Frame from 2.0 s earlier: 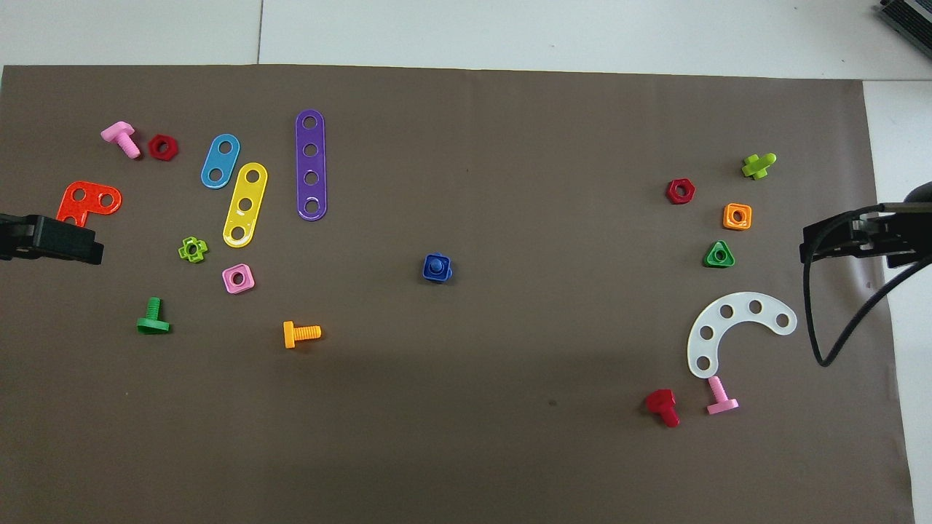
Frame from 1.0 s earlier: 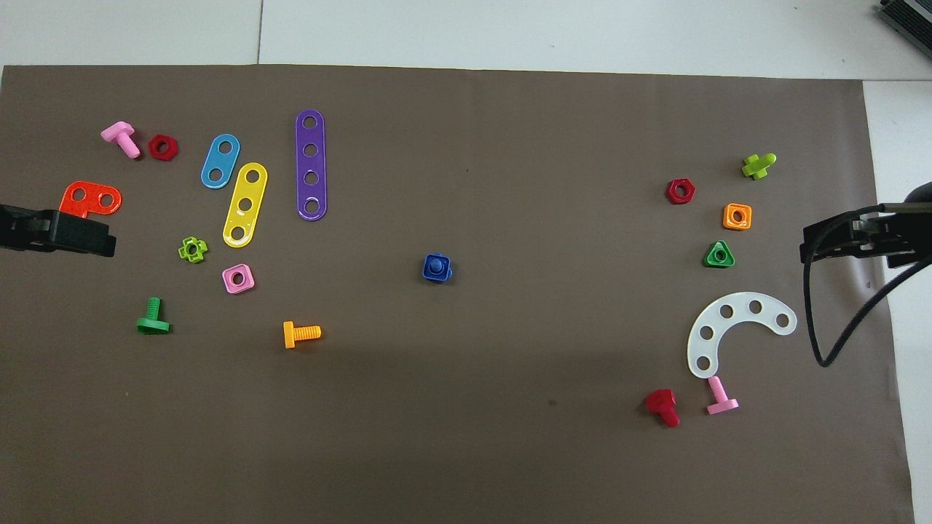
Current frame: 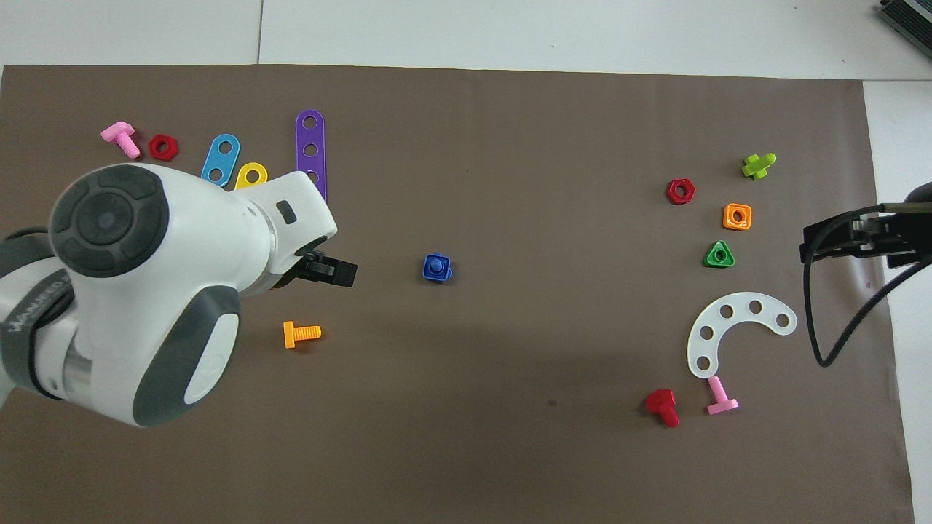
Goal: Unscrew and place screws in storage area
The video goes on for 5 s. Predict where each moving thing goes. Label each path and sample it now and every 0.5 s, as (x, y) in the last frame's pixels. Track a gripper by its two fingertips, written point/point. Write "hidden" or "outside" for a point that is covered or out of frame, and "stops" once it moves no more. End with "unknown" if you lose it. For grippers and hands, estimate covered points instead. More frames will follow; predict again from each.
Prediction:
robot's left gripper: (342, 268)/(277, 251) (404, 271)/(347, 253) (433, 278)/(380, 261) (459, 285)/(411, 270) (455, 282)/(410, 268) (456, 278)/(413, 266) (454, 275)/(417, 265) (455, 270)/(418, 260) (447, 267)/(423, 260) (446, 261)/(422, 255) (435, 255)/(408, 249)

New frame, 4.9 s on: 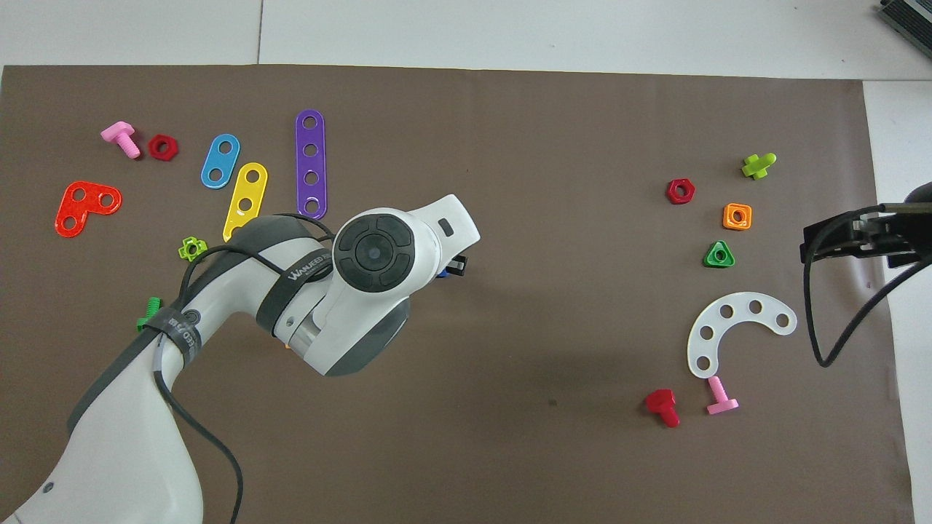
blue square nut: hidden hidden (331, 242) (304, 250) (294, 253) stops
robot's left gripper: (437, 255)/(411, 249) (379, 239)/(352, 236) (334, 241)/(309, 240) (308, 250)/(283, 249) (303, 243)/(249, 240) (248, 241)/(184, 237) (147, 238)/(71, 228) (90, 234)/(3, 222) (102, 246)/(19, 234) (109, 244)/(25, 231) (109, 249)/(27, 236)
robot's right gripper: (890, 257)/(807, 253) (889, 258)/(807, 253) (799, 231)/(723, 234) (569, 231)/(508, 223) (479, 259)/(424, 254) (452, 252)/(404, 254) (451, 255)/(415, 257) (451, 258)/(420, 260) (453, 261)/(423, 263) (449, 260)/(426, 262) (444, 260)/(429, 261)

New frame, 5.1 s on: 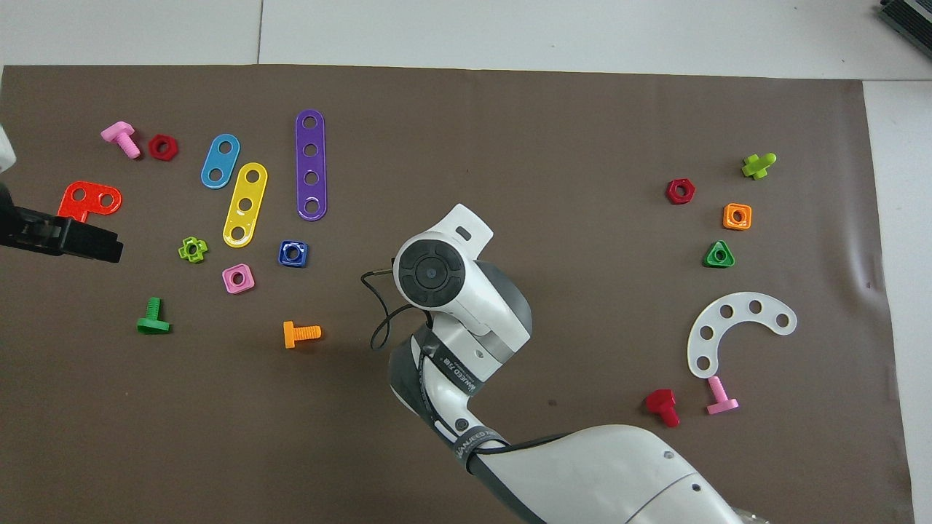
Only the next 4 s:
blue triangular-head screw: hidden hidden (575, 213) (677, 226) (679, 248) stops
robot's right gripper: (444, 260)/(430, 261) (454, 252)/(443, 253) (626, 190)/(613, 191) (697, 217)/(685, 219) (685, 243)/(675, 244) (718, 221)/(672, 225) (811, 193)/(745, 189) (897, 245)/(819, 229) (892, 255)/(812, 247)

